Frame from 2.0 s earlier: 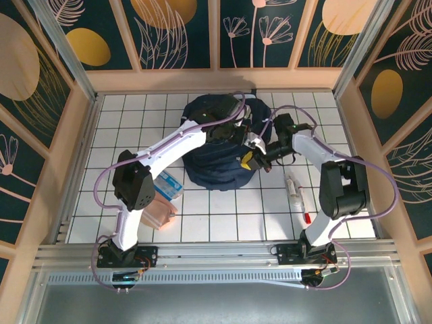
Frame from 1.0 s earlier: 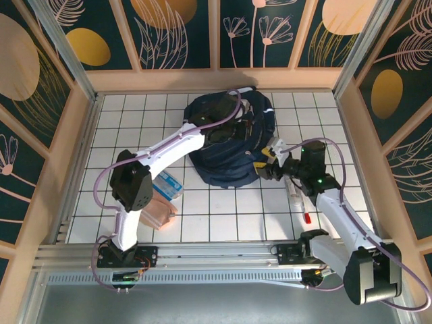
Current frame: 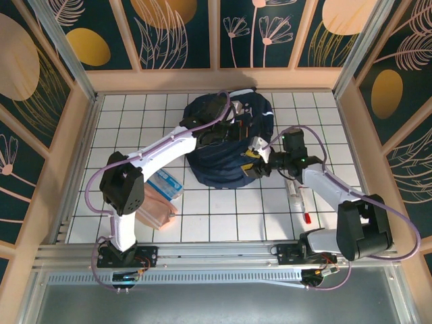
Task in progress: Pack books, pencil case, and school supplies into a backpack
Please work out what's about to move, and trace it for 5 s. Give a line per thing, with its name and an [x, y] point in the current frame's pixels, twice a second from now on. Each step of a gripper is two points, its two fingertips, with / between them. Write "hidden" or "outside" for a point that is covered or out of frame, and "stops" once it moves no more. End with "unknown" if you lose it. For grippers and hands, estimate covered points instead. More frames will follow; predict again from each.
navy backpack: [227, 138] [227, 138] [227, 142] [228, 143] [230, 144] [231, 144] [237, 142] [237, 138] [233, 134] [241, 134] [242, 135]
left gripper: [244, 137]/[241, 138] [244, 137]/[241, 138] [244, 139]/[241, 141] [233, 151]/[228, 154] [220, 166]/[211, 171] [215, 169]/[207, 173] [216, 157]/[211, 161] [226, 148]/[221, 152] [238, 144]/[235, 148] [240, 143]/[236, 147] [235, 146]/[230, 150]
right gripper: [241, 167]/[246, 153] [243, 160]/[244, 157] [238, 163]/[239, 161] [241, 164]/[242, 161] [245, 164]/[247, 161] [248, 163]/[250, 161] [253, 160]/[254, 157] [255, 156]/[256, 153] [254, 153]/[255, 151] [242, 161]/[243, 158] [249, 157]/[250, 154]

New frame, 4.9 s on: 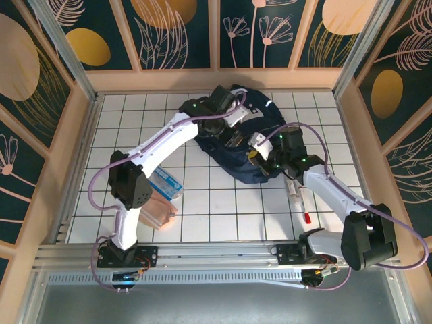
navy backpack: [242, 134] [241, 136] [245, 138] [244, 138] [238, 138] [232, 136] [233, 134] [234, 134] [231, 134] [225, 136] [224, 137]
left gripper: [240, 142]/[235, 145] [216, 165]/[211, 167] [223, 127]/[225, 153] [227, 140]/[225, 153] [226, 143]/[223, 151] [227, 143]/[223, 147] [237, 141]/[234, 144] [228, 141]/[225, 143] [224, 137]/[221, 140] [223, 131]/[221, 134] [223, 128]/[221, 131]
right gripper: [248, 157]/[250, 154] [252, 158]/[254, 155] [254, 159]/[256, 157] [256, 160]/[257, 157] [255, 153]/[256, 150] [254, 148]/[255, 145] [252, 153]/[253, 151] [236, 155]/[237, 152] [228, 154]/[229, 152] [227, 152]/[228, 150] [222, 155]/[223, 152]

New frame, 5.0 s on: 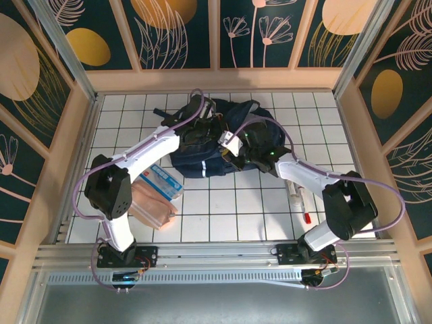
navy backpack: [224, 137] [224, 137] [223, 138] [221, 140] [221, 140] [220, 140] [219, 140] [217, 140] [217, 140] [216, 139] [212, 138]
left gripper: [223, 128]/[221, 131] [222, 131]/[220, 134] [220, 134]/[218, 136] [218, 137]/[215, 140] [218, 138]/[215, 141] [216, 139]/[212, 144] [208, 143]/[201, 154] [211, 151]/[203, 164] [237, 166]/[230, 174] [244, 157]/[240, 162] [229, 137]/[227, 139]
right gripper: [222, 155]/[223, 152] [216, 159]/[217, 156] [216, 169]/[222, 160] [261, 139]/[266, 130] [263, 130]/[266, 121] [258, 131]/[260, 123] [246, 155]/[247, 148] [245, 168]/[246, 161] [270, 157]/[270, 149] [279, 154]/[280, 146] [269, 163]/[270, 155]

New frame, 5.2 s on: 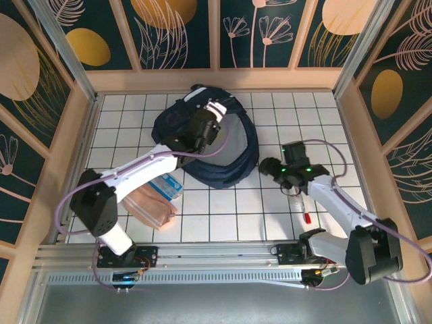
pink pencil case: [149, 205] [149, 205] [149, 206] [156, 206] [183, 189] [223, 154] [216, 145] [209, 135] [207, 134] hidden hidden
left gripper: [219, 128]/[217, 131] [210, 127]/[208, 129] [206, 126]/[204, 129] [206, 126]/[204, 129] [206, 125]/[204, 128] [207, 124]/[205, 126] [208, 121]/[207, 123] stops
right gripper: [261, 171]/[262, 163] [189, 206]/[187, 197] [163, 214]/[159, 206] [177, 211]/[173, 207] [201, 197]/[199, 193] [226, 165]/[227, 159] [219, 152]/[220, 147] [211, 138]/[212, 133] [206, 152]/[208, 146] [200, 142]/[202, 137] [209, 139]/[212, 132]

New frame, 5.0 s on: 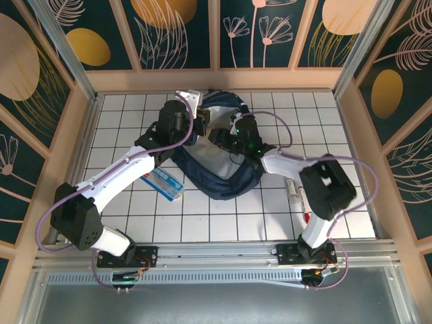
blue stationery packet: [162, 183] [162, 183] [163, 184] [172, 198] [182, 211] [182, 211] [182, 211] [182, 211] [182, 211] [186, 207] [210, 207]
right gripper: [209, 139]/[212, 132] [190, 206]/[184, 196] [165, 203]/[160, 197] [181, 213]/[177, 207] [196, 222]/[191, 215] [199, 226]/[194, 218] [208, 231]/[204, 220] [208, 234]/[201, 222] [207, 236]/[198, 219] [203, 226]/[201, 221] [207, 188]/[212, 182]

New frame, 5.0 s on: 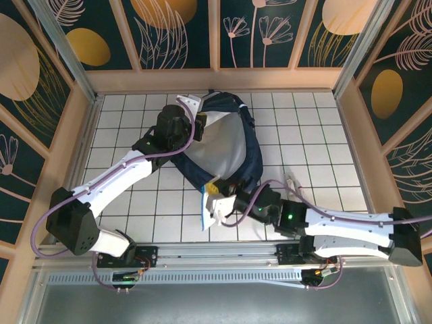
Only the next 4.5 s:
blue stationery packet: [210, 207] [225, 141] [221, 168] [224, 173] [225, 175] [225, 175] [224, 173] [224, 157] [222, 143] [217, 138]
left gripper: [205, 120]/[204, 123] [207, 122]/[206, 125] [209, 122]/[208, 125] [210, 122]/[209, 124] [212, 122]/[210, 124] [212, 122]/[211, 124] [213, 122]/[211, 124] [214, 122]/[212, 124] [214, 120]/[213, 123] [215, 118]/[213, 121]
right gripper: [207, 188]/[212, 182] [232, 136]/[234, 132] [215, 163]/[218, 159] [206, 167]/[215, 158] [219, 175]/[223, 164] [241, 191]/[232, 182] [238, 191]/[230, 183] [232, 173]/[229, 168] [225, 157]/[223, 152] [214, 148]/[213, 142]

